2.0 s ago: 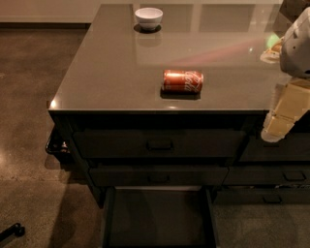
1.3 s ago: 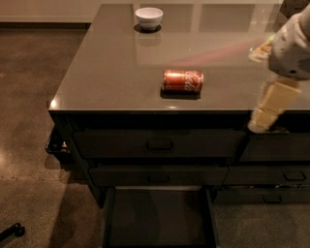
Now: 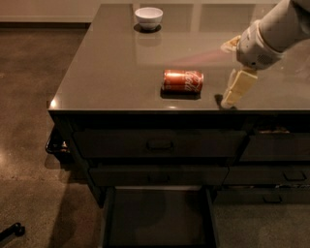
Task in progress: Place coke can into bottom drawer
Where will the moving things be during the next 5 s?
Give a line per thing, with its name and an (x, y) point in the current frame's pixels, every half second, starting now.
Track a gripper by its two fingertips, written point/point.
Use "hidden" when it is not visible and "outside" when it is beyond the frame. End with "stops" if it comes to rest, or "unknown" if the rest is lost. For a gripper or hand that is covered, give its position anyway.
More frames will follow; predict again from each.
red coke can: (183, 81) (183, 81) (183, 81) (183, 81) (183, 81) (183, 81) (183, 81) (182, 80) (181, 76) (178, 80) (173, 84)
robot gripper with yellow fingers: (225, 105)/(222, 47) (213, 93)/(208, 39) (206, 90)/(200, 39) (202, 91)/(195, 43) (198, 93)/(191, 46) (192, 93)/(187, 47) (187, 94)/(186, 50) (184, 93)/(184, 60) (182, 86)/(183, 65) (179, 88)/(180, 68) (175, 93)/(175, 72)

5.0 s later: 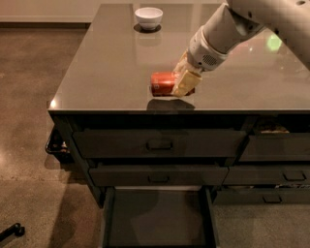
red coke can: (173, 84) (173, 86) (176, 92) (175, 127) (174, 155) (173, 163) (173, 187) (167, 190) (165, 196) (166, 198) (164, 205)
robot gripper with yellow fingers: (175, 93)/(175, 72) (175, 96)/(176, 73) (177, 103)/(179, 78) (177, 139)/(180, 115) (175, 167)/(179, 144) (174, 175)/(179, 153) (173, 198)/(180, 178) (167, 200)/(174, 182) (164, 205)/(171, 187) (166, 209)/(172, 191) (163, 215)/(169, 198)

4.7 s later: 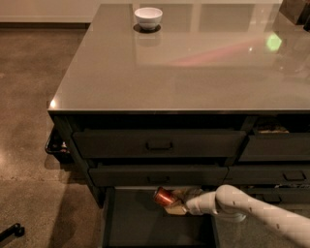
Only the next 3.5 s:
red coke can: (167, 199) (162, 208) (157, 217) (157, 220) (157, 222) (158, 224) stops
robot gripper with yellow fingers: (166, 210)/(172, 192) (161, 218)/(168, 202) (156, 227)/(163, 212) (157, 229)/(164, 215) (157, 232)/(164, 217) (158, 234)/(165, 220) stops

